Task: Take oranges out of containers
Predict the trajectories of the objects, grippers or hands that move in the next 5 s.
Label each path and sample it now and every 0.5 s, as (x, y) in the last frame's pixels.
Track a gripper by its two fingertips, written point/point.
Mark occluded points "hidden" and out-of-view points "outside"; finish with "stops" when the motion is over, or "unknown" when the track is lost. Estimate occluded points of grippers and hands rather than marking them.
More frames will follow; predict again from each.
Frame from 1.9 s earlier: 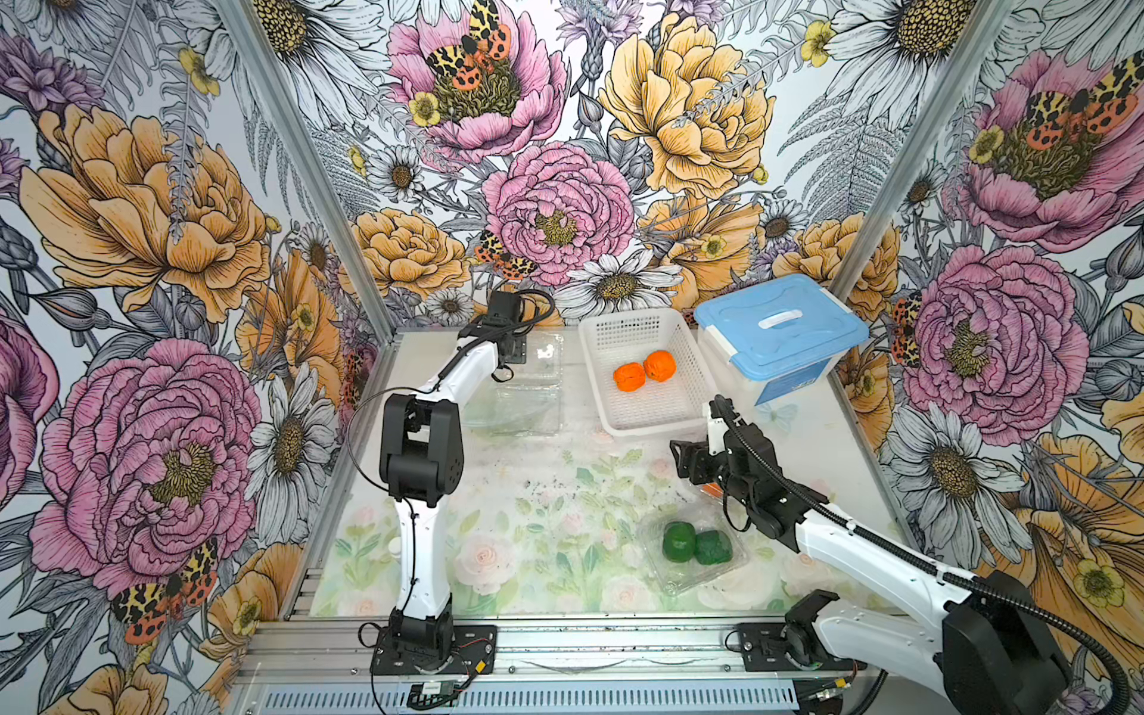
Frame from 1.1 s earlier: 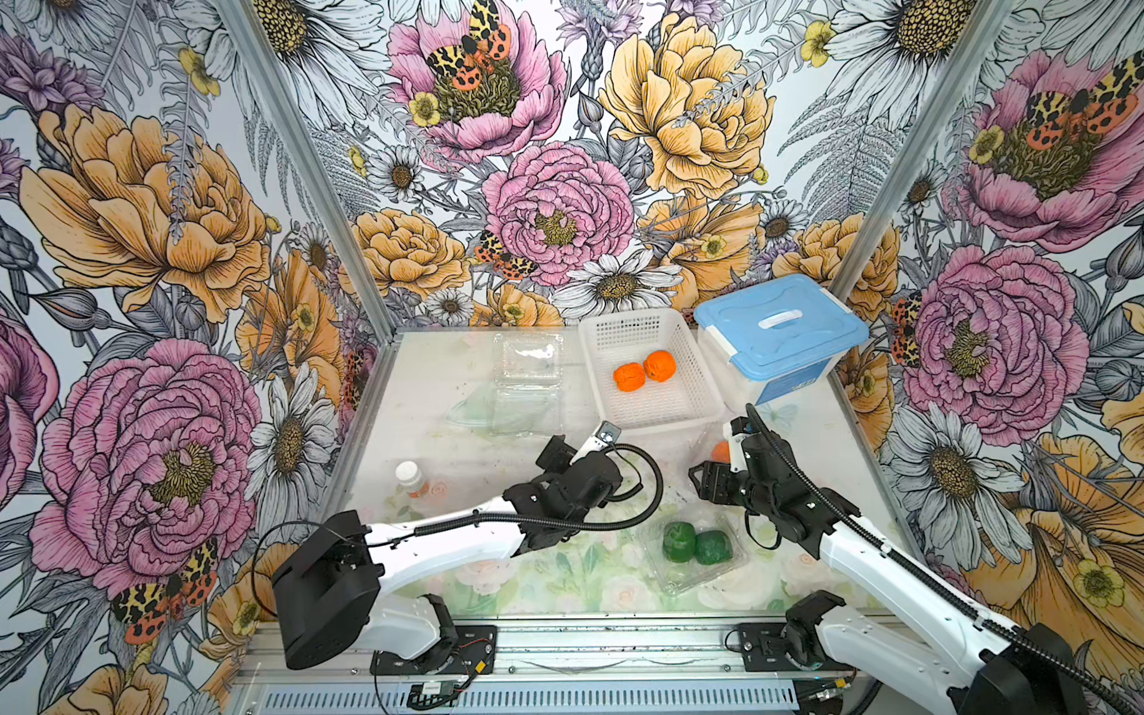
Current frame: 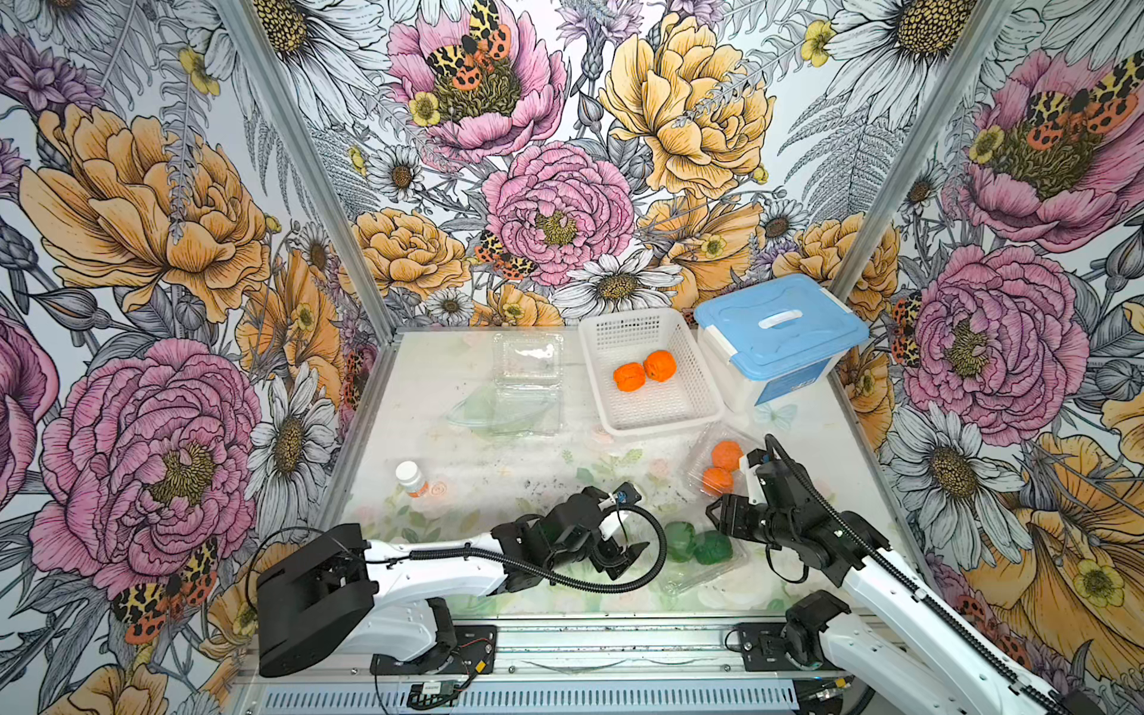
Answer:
clear clamshell with green fruit: (693, 545) (693, 545) (692, 547) (679, 538) (677, 534) (663, 531) (649, 526) stops
robot's left gripper: (616, 501)/(646, 545) (634, 503)/(663, 546) (629, 490)/(662, 528) (620, 467)/(657, 499) (612, 448)/(650, 476) (558, 475)/(602, 494) (531, 482)/(575, 495) (581, 487)/(623, 511) (582, 497)/(623, 521) (575, 459)/(616, 476) (572, 457)/(613, 477)
robot's right gripper: (708, 511)/(734, 516) (711, 515)/(733, 520) (710, 518)/(731, 522) (711, 518)/(730, 522) (704, 519)/(722, 521) (690, 519)/(705, 521) (672, 505)/(687, 506) (661, 477)/(678, 478) (677, 501)/(696, 503) (681, 500)/(697, 501) (681, 514)/(703, 516)

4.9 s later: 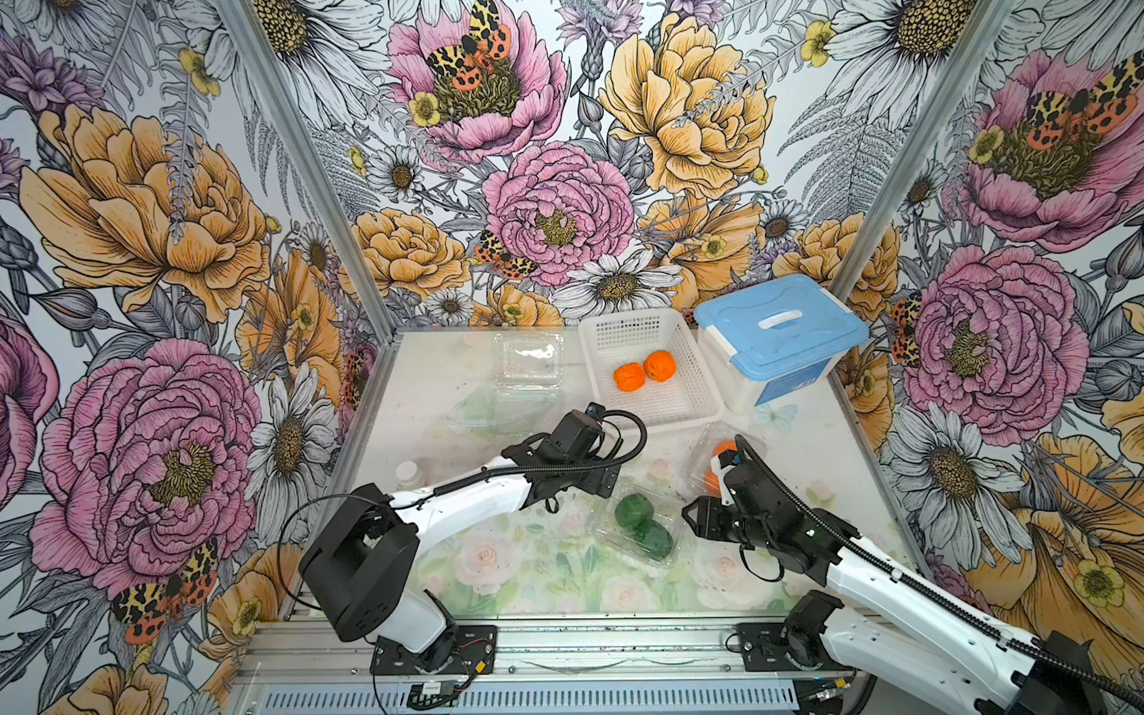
robot's left gripper: (576, 454)/(617, 473) (568, 478)/(610, 500) (575, 480)/(617, 500) (573, 469)/(616, 487) (562, 500)/(604, 526) (566, 505)/(608, 530) (586, 493)/(629, 515) (600, 481)/(637, 500) (579, 472)/(624, 495) (538, 508)/(583, 527) (549, 506)/(593, 525)
robot's right gripper: (684, 512)/(703, 515) (673, 510)/(694, 512) (656, 491)/(677, 493) (653, 487)/(676, 488) (658, 477)/(682, 478) (649, 464)/(674, 464) (649, 466)/(673, 466) (655, 477)/(678, 476) stops

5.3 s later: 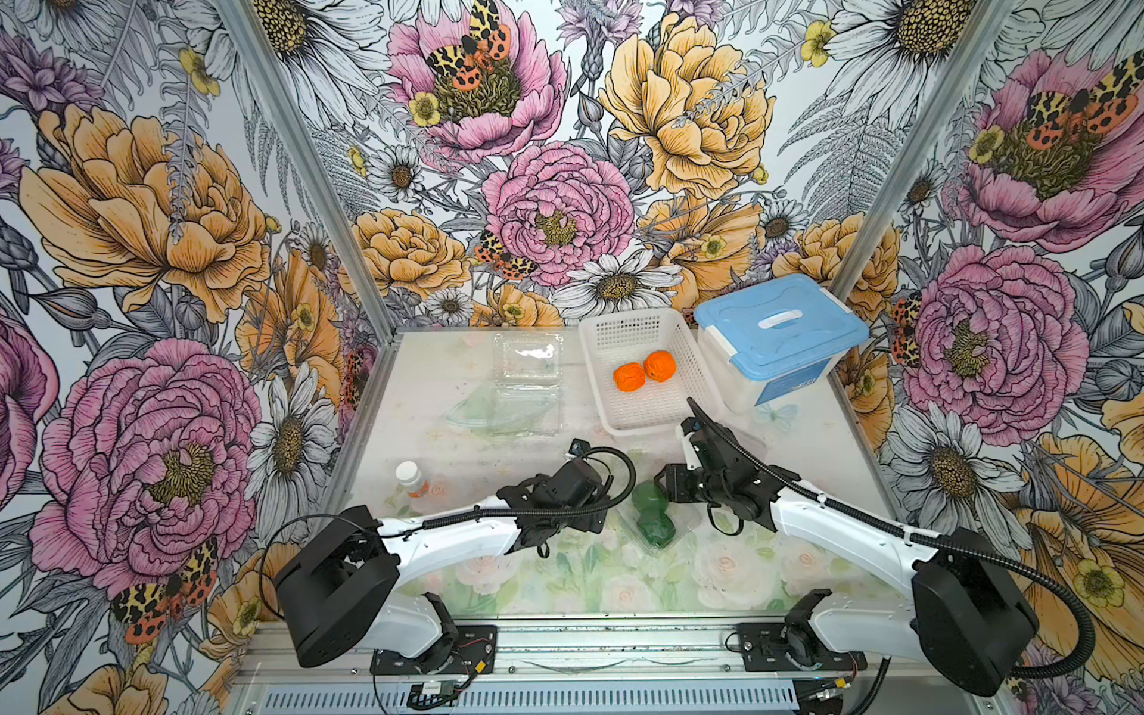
robot's left gripper: (558, 488)/(602, 503) (579, 459)/(622, 473) (567, 480)/(608, 493) (573, 489)/(613, 502) (584, 483)/(621, 493) (587, 481)/(622, 489) (588, 477)/(610, 482) (594, 479)/(616, 482) (600, 481)/(621, 484) (592, 481)/(615, 482) (583, 481)/(606, 481)

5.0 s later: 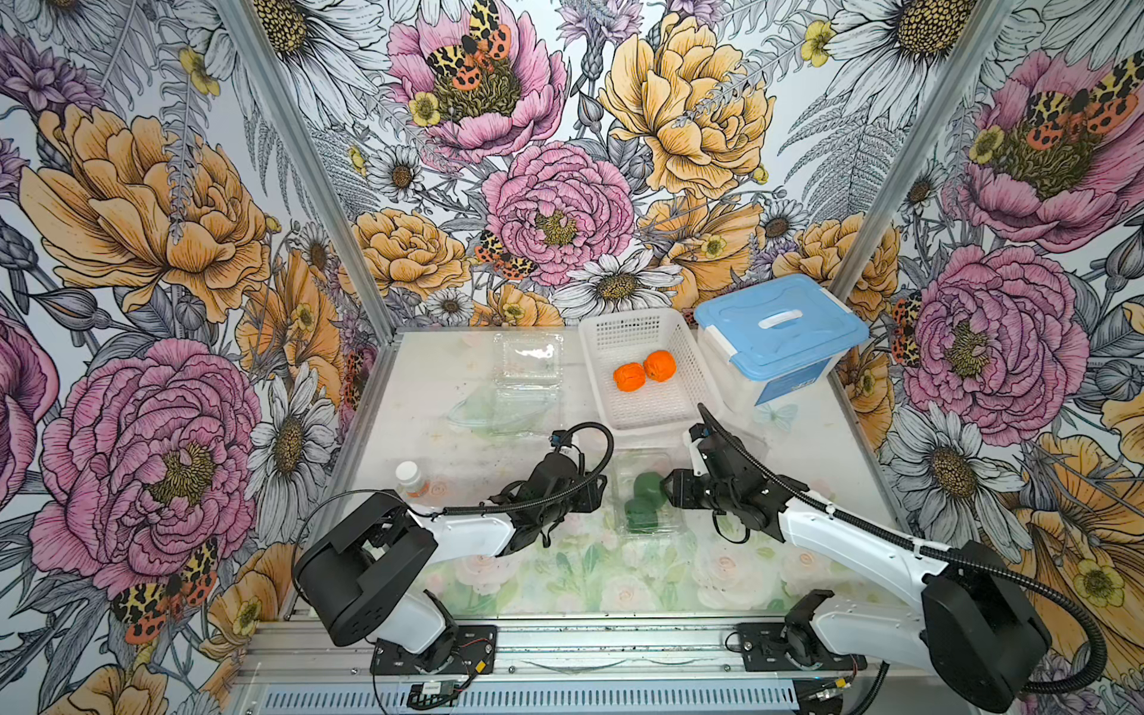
clear clamshell with green fruit: (645, 499) (645, 499) (645, 499) (645, 497) (646, 497) (646, 496) (647, 495) (646, 495) (626, 490) (613, 488) (613, 492)
robot's left gripper: (584, 480)/(606, 480) (591, 482)/(612, 483) (592, 479)/(612, 479) (595, 478)/(615, 478) (599, 477)/(620, 476) (607, 472)/(622, 472) (613, 475)/(624, 476) (620, 479)/(621, 479) (600, 469)/(601, 469) (584, 467)/(585, 467) (589, 468)/(590, 468)
robot's right gripper: (661, 485)/(679, 486) (660, 487)/(679, 487) (659, 485)/(677, 485) (658, 484)/(677, 484) (659, 482)/(678, 482) (660, 482)/(678, 481) (659, 480)/(678, 479) (658, 480)/(678, 479) (654, 476)/(679, 475) (663, 469)/(703, 470) (654, 472)/(693, 472)

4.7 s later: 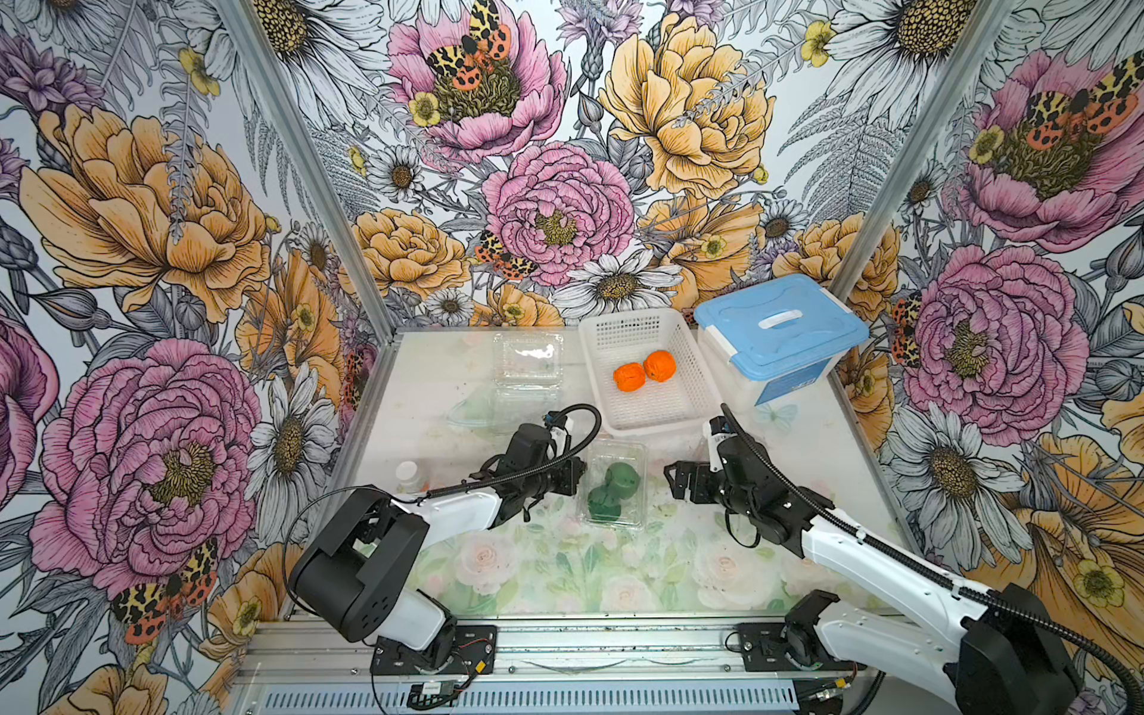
robot's right gripper: (667, 469)/(708, 470) (639, 468)/(673, 467) (597, 471)/(624, 466) (587, 468)/(615, 461) (585, 469)/(612, 462) (581, 467)/(607, 461) (590, 466)/(594, 465) stops

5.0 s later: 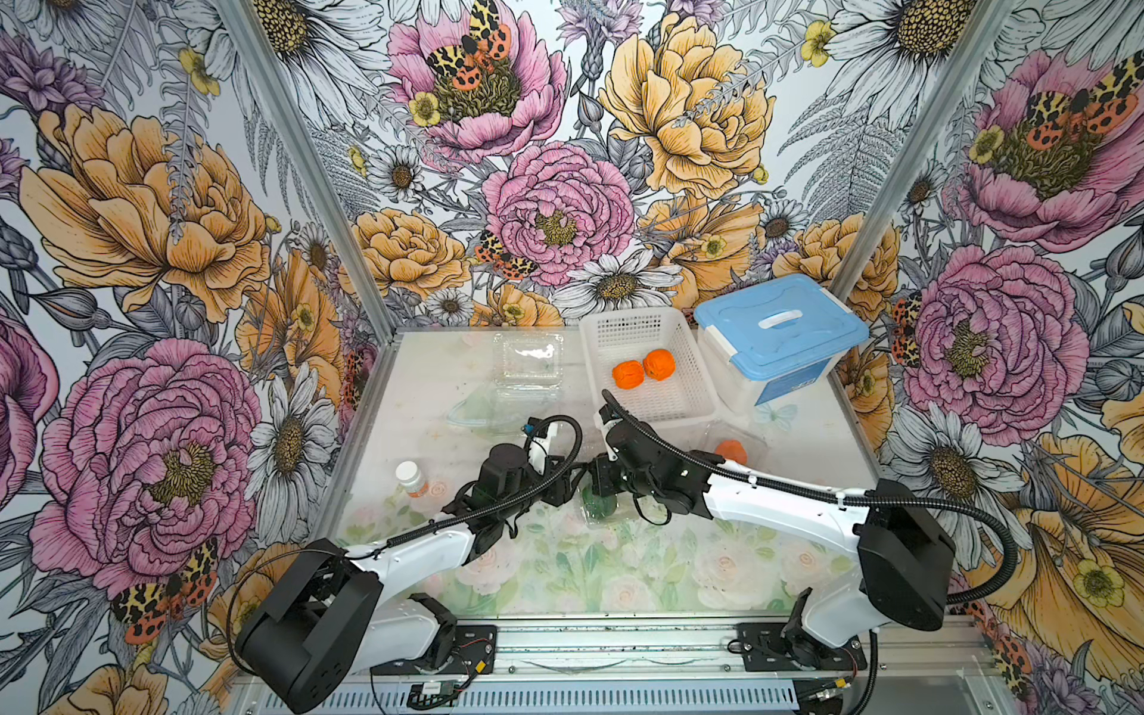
clear clamshell with green fruit: (601, 486) (602, 486) (602, 486) (608, 483) (613, 480) (617, 479) (623, 479) stops
robot's right gripper: (589, 467)/(590, 467) (592, 466)/(593, 466) (592, 465)/(593, 465) (597, 465)/(598, 465) (604, 461)/(606, 461) (643, 463)/(657, 464) (634, 456)/(648, 456) (639, 447)/(658, 446) (631, 452)/(654, 451) (622, 458)/(644, 456) (617, 461)/(640, 459)

